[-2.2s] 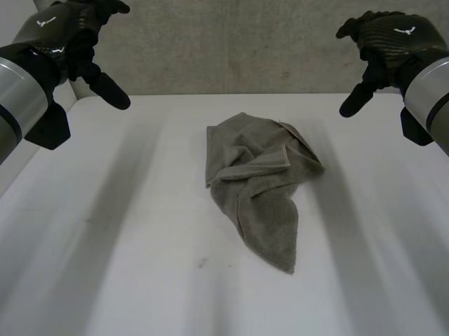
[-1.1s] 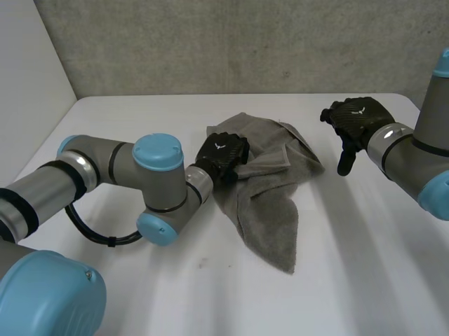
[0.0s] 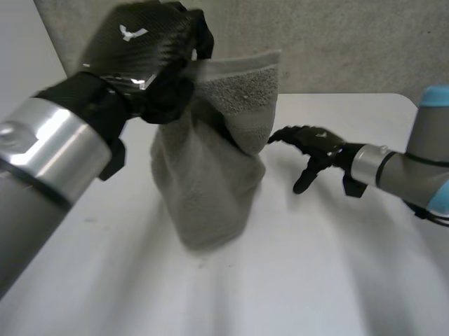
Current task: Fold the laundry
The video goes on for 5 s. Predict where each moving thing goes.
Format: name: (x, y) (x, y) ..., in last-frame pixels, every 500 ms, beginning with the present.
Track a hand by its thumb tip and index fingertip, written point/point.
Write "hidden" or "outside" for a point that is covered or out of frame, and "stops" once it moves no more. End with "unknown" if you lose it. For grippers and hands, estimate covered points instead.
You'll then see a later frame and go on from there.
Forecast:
gray towel: (213, 147) (172, 161) (166, 160) (154, 159) (204, 178) (255, 171) (246, 83) (233, 162) (239, 166) (242, 169) (243, 167)
left robot hand: (189, 88)/(206, 56) (141, 103)/(159, 70) (126, 98)/(144, 67) (107, 89)/(126, 53) (112, 131)/(126, 101) (120, 144)/(126, 121) (121, 50)/(121, 30) (135, 158)/(143, 136) (148, 191)/(171, 150) (166, 208)/(189, 172) (167, 176)/(180, 155)
right robot hand: (297, 191)/(269, 141) (262, 181)/(257, 144) (249, 193)/(240, 155) (249, 189)/(243, 158) (295, 179)/(283, 157) (347, 148)/(330, 122) (357, 58)/(349, 34) (313, 175)/(300, 153) (334, 188)/(316, 142) (349, 197)/(327, 137) (359, 191)/(337, 137)

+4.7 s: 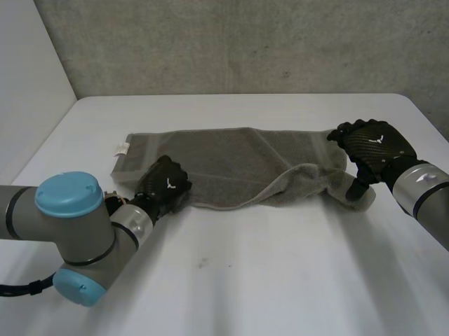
gray towel: (242, 169) (244, 166) (250, 166) (252, 158) (254, 155) (269, 171) (243, 48) (237, 160) (247, 170) (252, 177) (250, 181)
left robot hand: (177, 204)/(189, 186) (159, 158)/(174, 134) (139, 147)/(154, 119) (109, 130)/(125, 91) (79, 118)/(98, 73) (107, 163)/(121, 147) outside (122, 167)/(131, 145) (133, 163)/(145, 138) (140, 163)/(154, 128) (140, 167)/(158, 115)
right robot hand: (350, 197)/(329, 138) (366, 187)/(343, 136) (356, 182)/(343, 153) (377, 161)/(366, 141) (422, 128)/(403, 101) (396, 143)/(366, 118) outside (345, 170)/(330, 148) (348, 158)/(336, 138) (359, 159)/(348, 141) (380, 181)/(371, 165)

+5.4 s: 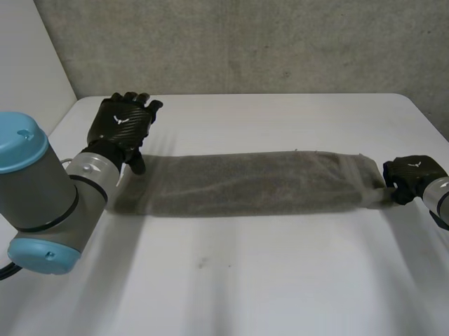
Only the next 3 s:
gray towel: (248, 184) (248, 189) (248, 193) (248, 195) (248, 195) (248, 195) (232, 196)
left robot hand: (140, 171)/(161, 104) (135, 175)/(154, 106) (129, 179)/(147, 107) (146, 191)/(164, 121) (177, 209)/(196, 143) (166, 212)/(184, 141) (159, 206)/(175, 134)
right robot hand: (396, 199)/(389, 184) (313, 210)/(292, 183) (229, 222)/(196, 182) (246, 215)/(218, 177) (330, 197)/(319, 169) (317, 232)/(304, 192) (257, 179)/(237, 149)

